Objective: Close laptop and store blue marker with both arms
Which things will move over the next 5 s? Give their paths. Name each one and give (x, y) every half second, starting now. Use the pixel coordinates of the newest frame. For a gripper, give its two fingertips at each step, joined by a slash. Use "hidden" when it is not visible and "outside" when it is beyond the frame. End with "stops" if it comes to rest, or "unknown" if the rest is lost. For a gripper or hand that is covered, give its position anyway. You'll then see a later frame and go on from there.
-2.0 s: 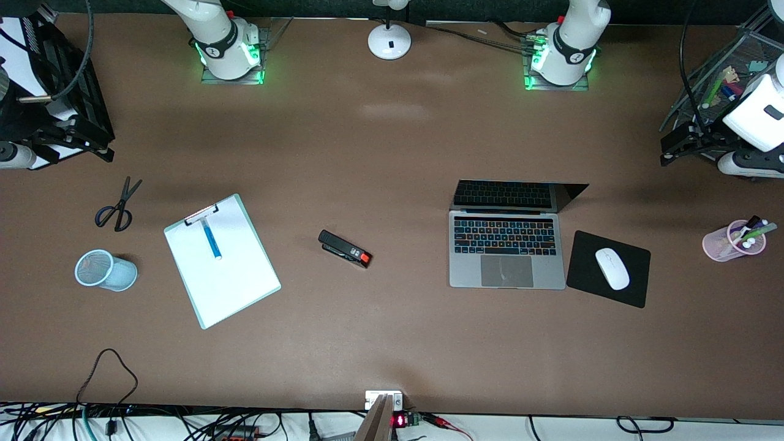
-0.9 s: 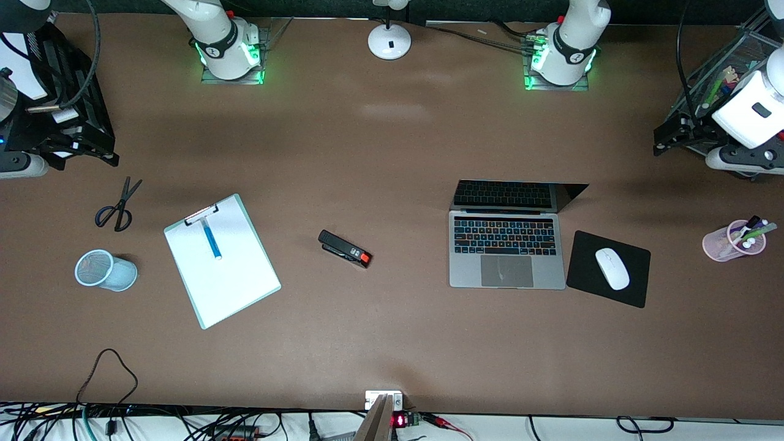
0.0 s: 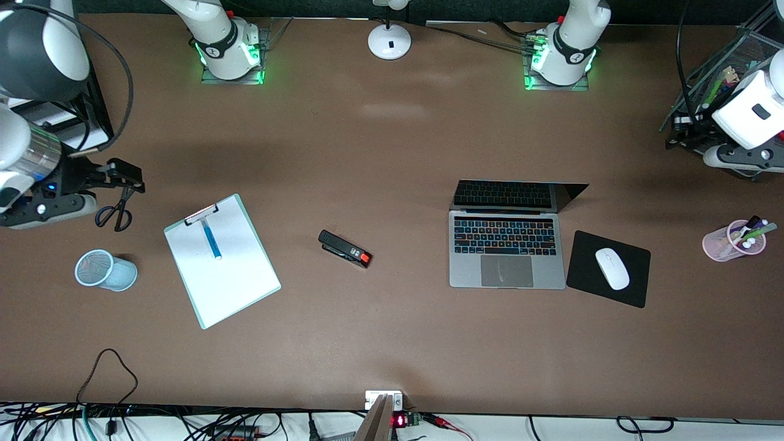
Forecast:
robot's left gripper: (665, 145)/(687, 147) (668, 142)/(668, 143) (627, 141)/(628, 141) (574, 147)/(575, 147) (554, 147)/(555, 147) (536, 149)/(537, 149) (528, 157)/(529, 157) (521, 172)/(521, 172) (517, 184)/(517, 184) (513, 197)/(514, 197) (517, 216)/(517, 216)
robot's right gripper: (92, 196)/(137, 186) (112, 206)/(156, 194) (124, 217)/(165, 206) (138, 226)/(177, 215) (145, 237)/(184, 225) (153, 243)/(191, 231) (159, 252)/(192, 237) (178, 255)/(205, 241) (190, 259)/(211, 248) (202, 258)/(219, 248) (206, 257)/(222, 248)

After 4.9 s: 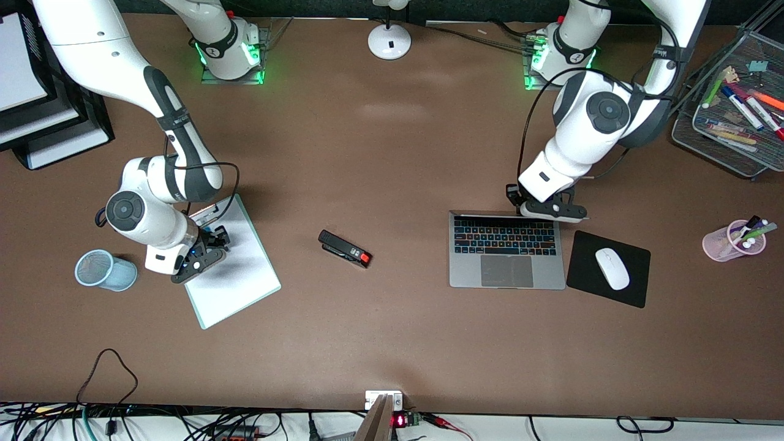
blue marker: (211, 238) (211, 238) (211, 238) (211, 238) (211, 238) (211, 238) hidden hidden (160, 242) (125, 242) (90, 242)
robot's left gripper: (517, 211)/(517, 211) (515, 230)/(516, 230) (521, 251)/(522, 251) (516, 261)/(516, 261) (514, 270)/(514, 270) (510, 275)/(510, 275) (508, 278)/(508, 278) (509, 279)/(509, 279) (528, 266)/(528, 266) (543, 215)/(544, 216) (540, 181)/(558, 185)
robot's right gripper: (206, 257)/(222, 248) (207, 257)/(221, 249) (209, 257)/(220, 250) (209, 257)/(219, 251) (211, 256)/(219, 251) (211, 258)/(216, 255) (201, 263)/(207, 259) (186, 268)/(192, 264) (170, 263)/(176, 259) (141, 255)/(147, 249) (107, 244)/(111, 237)

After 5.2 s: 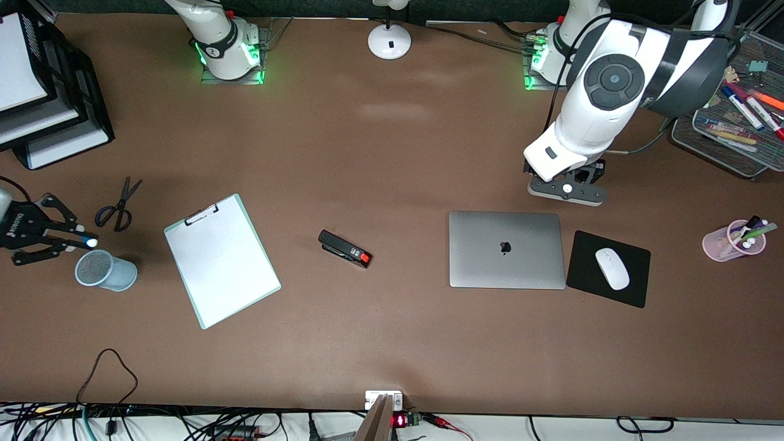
blue marker: (72, 241) (57, 248) (58, 252) (72, 255) (86, 259) (98, 266) (108, 268) stops
robot's left gripper: (535, 177)/(568, 182) (531, 157)/(575, 165) (544, 149)/(590, 156) (576, 160)/(622, 169) (640, 169)/(689, 174) (660, 158)/(711, 166) stops
robot's right gripper: (90, 244)/(94, 236) (72, 250)/(76, 242) (73, 257)/(77, 249) (85, 258)/(89, 251) (91, 257)/(94, 251) (88, 263)/(98, 245) (68, 276)/(87, 238) (75, 281)/(92, 239) (88, 278)/(110, 238) (96, 266)/(128, 233) (91, 233)/(131, 209)

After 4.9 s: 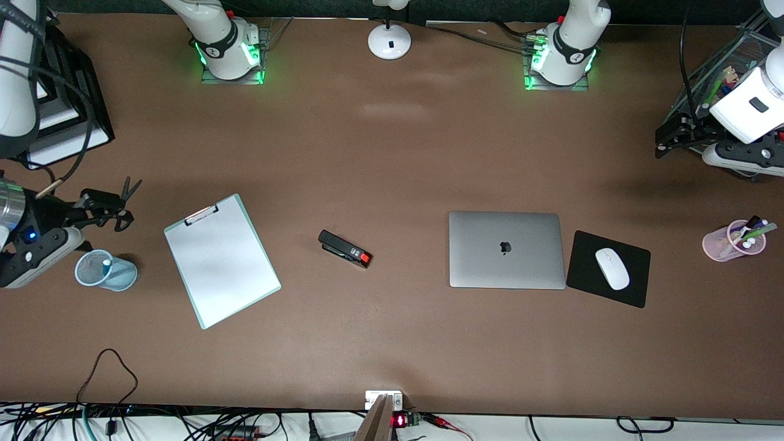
robot's right gripper: (88, 243)/(126, 215) (94, 206)/(138, 190) (98, 185)/(144, 177) (91, 171)/(138, 165) (79, 153)/(128, 148) (72, 146)/(120, 142) (65, 146)/(114, 143) (61, 149)/(110, 150) stops

